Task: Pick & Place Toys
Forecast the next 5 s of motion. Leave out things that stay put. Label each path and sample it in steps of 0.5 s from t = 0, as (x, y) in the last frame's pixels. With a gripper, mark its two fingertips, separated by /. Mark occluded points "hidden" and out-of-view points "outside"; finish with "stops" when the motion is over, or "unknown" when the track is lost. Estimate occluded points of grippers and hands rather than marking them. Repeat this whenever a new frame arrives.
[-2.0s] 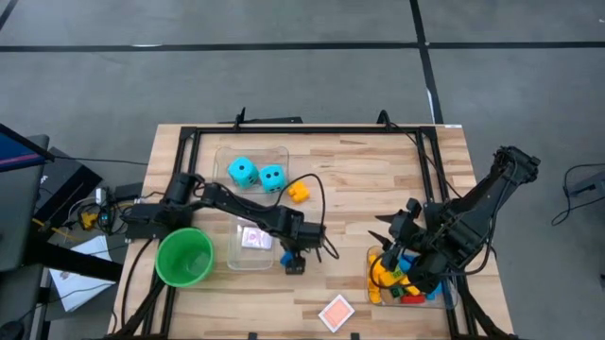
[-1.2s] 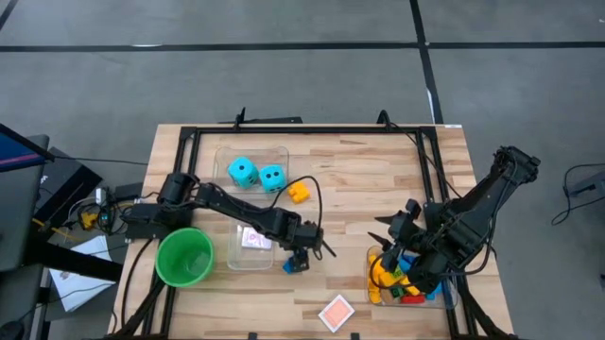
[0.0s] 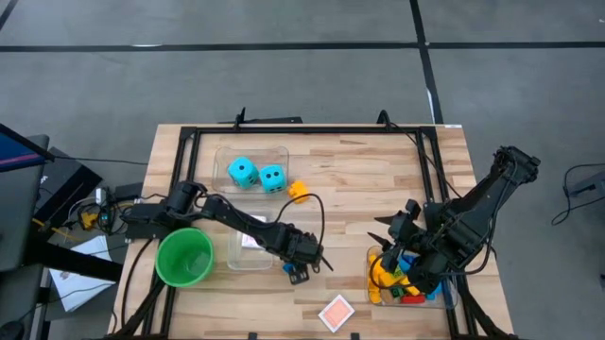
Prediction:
blue toy block: (293, 262) (298, 260) (314, 261) (329, 273) (333, 278) (336, 282) (338, 282) (350, 276) (384, 267) (412, 267) (425, 274)
robot's left gripper: (297, 250)/(301, 266) (305, 255)/(307, 262) (319, 260)/(319, 268) (336, 271)/(333, 280) (341, 277)/(337, 286) (343, 280)/(339, 289) (344, 278)/(338, 289) (327, 269)/(322, 280) (324, 272)/(319, 283) (324, 272)/(319, 283) (329, 265)/(324, 276)
robot's right gripper: (368, 232)/(374, 219) (368, 232)/(374, 219) (368, 234)/(373, 221) (360, 267)/(359, 250) (348, 291)/(344, 276) (341, 285)/(339, 272) (341, 281)/(340, 278) (355, 279)/(355, 275) (389, 264)/(390, 260) (408, 269)/(410, 266) (424, 273)/(426, 271)

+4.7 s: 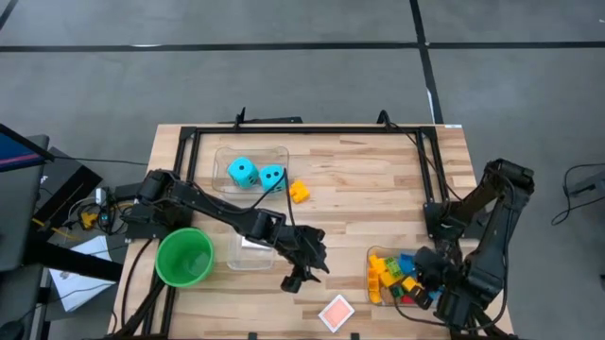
robot's left gripper: (325, 271)/(320, 281) (329, 264)/(325, 274) (330, 264)/(326, 274) (330, 264)/(325, 274) (331, 264)/(326, 275) (337, 253)/(332, 267) (334, 193)/(332, 216) (305, 185)/(301, 203) (305, 189)/(294, 201) stops
robot's right gripper: (416, 271)/(418, 269) (437, 276)/(439, 274) (432, 278)/(436, 274) (433, 275)/(439, 270) (408, 262)/(412, 255) (379, 237)/(385, 227) (377, 240)/(392, 216) stops

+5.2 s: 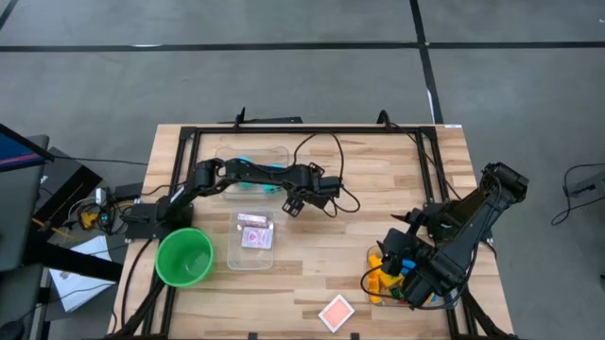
yellow toy block: hidden (299, 192) (297, 191) (296, 191) (295, 191) (298, 193) (306, 209) (329, 238) (320, 270) (336, 274) (343, 271)
robot's left gripper: (307, 184)/(297, 198) (308, 182)/(300, 197) (307, 186)/(301, 201) (305, 188)/(299, 203) (303, 187)/(297, 202) (309, 195)/(306, 203) (319, 212)/(315, 220) (344, 238)/(338, 247) (333, 282)/(329, 286) (311, 257)/(309, 261) (303, 240)/(299, 253)

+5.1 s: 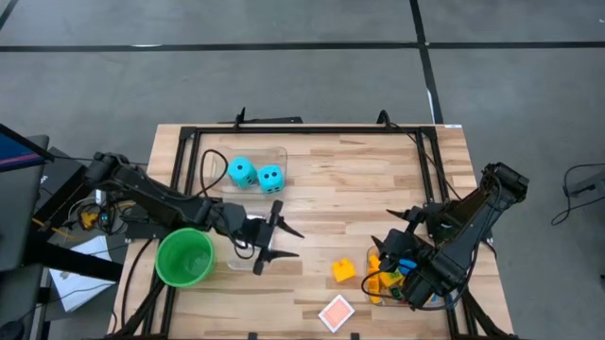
robot's left gripper: (304, 239)/(300, 255) (329, 242)/(327, 270) (345, 249)/(347, 277) (339, 256)/(342, 283) (337, 255)/(340, 280) (338, 258)/(340, 275) (335, 254)/(337, 271) (340, 251)/(340, 270) (334, 259)/(326, 274) (334, 262)/(325, 277) (333, 263)/(325, 279)
robot's right gripper: (372, 235)/(386, 210) (372, 235)/(386, 210) (373, 236)/(387, 212) (373, 236)/(387, 211) (373, 236)/(387, 211) (373, 236)/(387, 211) (372, 236)/(386, 211) (369, 261)/(378, 232) (361, 297)/(363, 265) (338, 292)/(337, 263) (331, 283)/(330, 259)

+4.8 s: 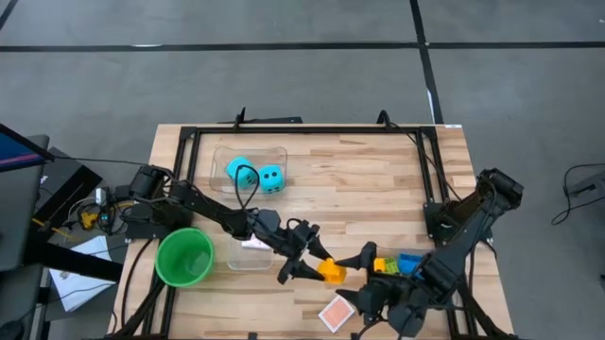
yellow toy block: (332, 271) (333, 271) (332, 276) (342, 273) (369, 260) (392, 252) hidden hidden (432, 289) hidden hidden
robot's left gripper: (333, 263)/(325, 279) (333, 263)/(325, 279) (334, 262)/(324, 281) (327, 255)/(316, 279) (325, 272)/(308, 297) (326, 272)/(309, 298) (327, 269)/(310, 294) (328, 265)/(312, 290) (328, 265)/(312, 290) (313, 262)/(296, 287) (306, 279)/(292, 307)
robot's right gripper: (335, 289)/(335, 262) (329, 277)/(328, 258) (329, 280)/(328, 269) (339, 278)/(339, 268) (366, 263)/(368, 252) (390, 252)/(394, 243) (414, 274)/(421, 265) (426, 281)/(436, 270) (419, 275)/(428, 262) (376, 247)/(382, 234) (362, 275)/(367, 254)

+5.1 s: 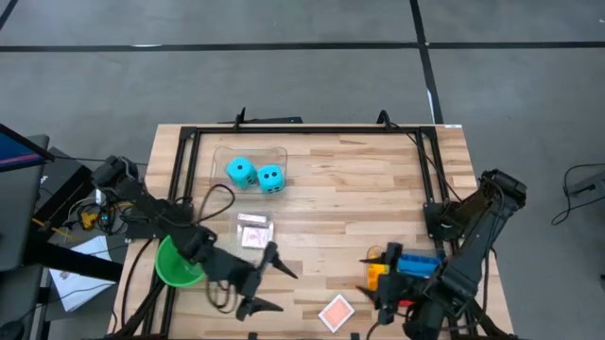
red playing card deck: (337, 314) (337, 314) (337, 314) (337, 314) (337, 314) (337, 313) (337, 310) (338, 306) (340, 303) stops
robot's left gripper: (300, 278)/(286, 309) (278, 272)/(264, 304) stops
robot's right gripper: (356, 284)/(360, 260) (342, 317)/(335, 286) (338, 330)/(327, 302) (336, 335)/(323, 309) outside/(317, 318) (337, 338)/(325, 312) (338, 327)/(327, 302) (337, 322)/(327, 297) (337, 321)/(327, 297) (340, 319)/(330, 294) (355, 311)/(342, 288)

